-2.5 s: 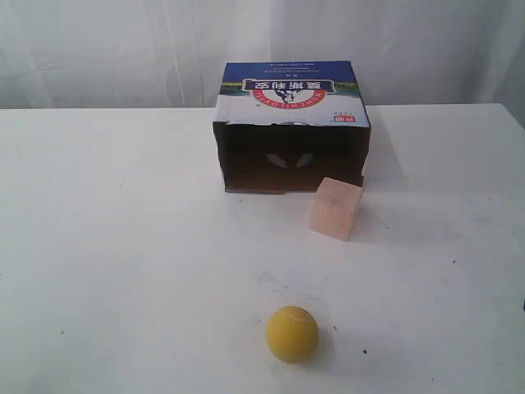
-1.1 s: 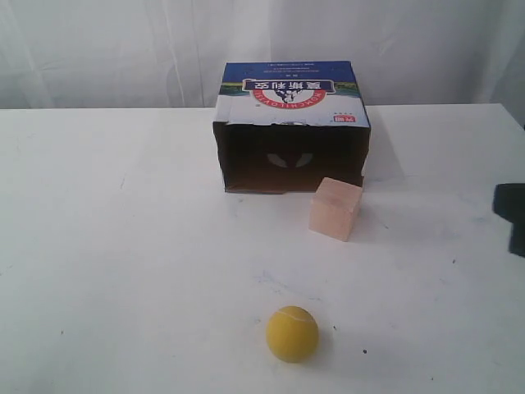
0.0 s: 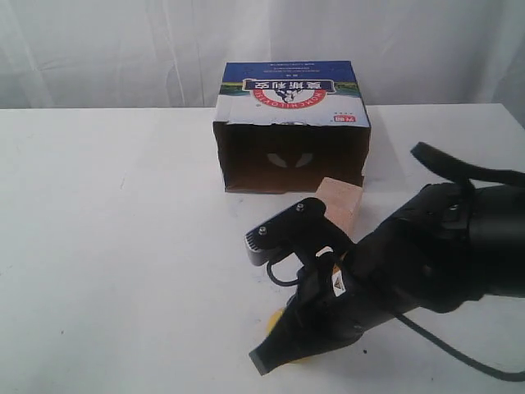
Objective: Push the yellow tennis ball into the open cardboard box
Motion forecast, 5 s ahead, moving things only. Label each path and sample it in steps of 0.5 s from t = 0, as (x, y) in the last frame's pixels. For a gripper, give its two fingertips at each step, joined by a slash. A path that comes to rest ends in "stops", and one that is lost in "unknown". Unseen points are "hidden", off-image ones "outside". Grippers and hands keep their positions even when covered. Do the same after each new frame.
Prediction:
yellow tennis ball: (292, 334) (283, 321) (275, 305) (267, 293) (259, 280) (259, 259) (252, 243) (253, 236) (262, 233) (257, 211) hidden
robot's right gripper: (291, 335)/(291, 335) (259, 272)/(259, 272) (271, 257)/(271, 257) (257, 276)/(257, 276) (250, 260)/(250, 260) (272, 232)/(272, 232) (242, 238)/(242, 238) (249, 224)/(249, 224) (265, 210)/(265, 210) (261, 254)/(261, 254) (286, 140)/(286, 140)

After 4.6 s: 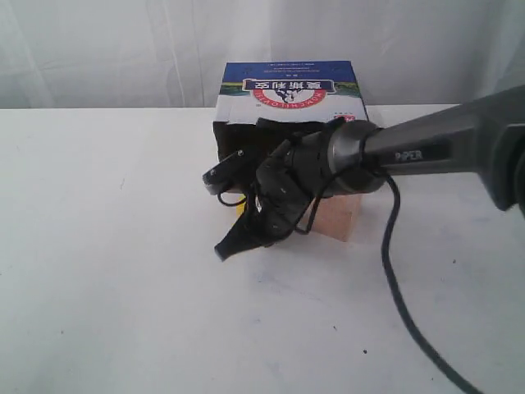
robot's right gripper: (259, 236)/(259, 236) (280, 162)/(280, 162) (233, 203)/(233, 203) (210, 196)/(210, 196) (226, 189)/(226, 189) (333, 162)/(333, 162) (477, 239)/(477, 239) outside outside stops

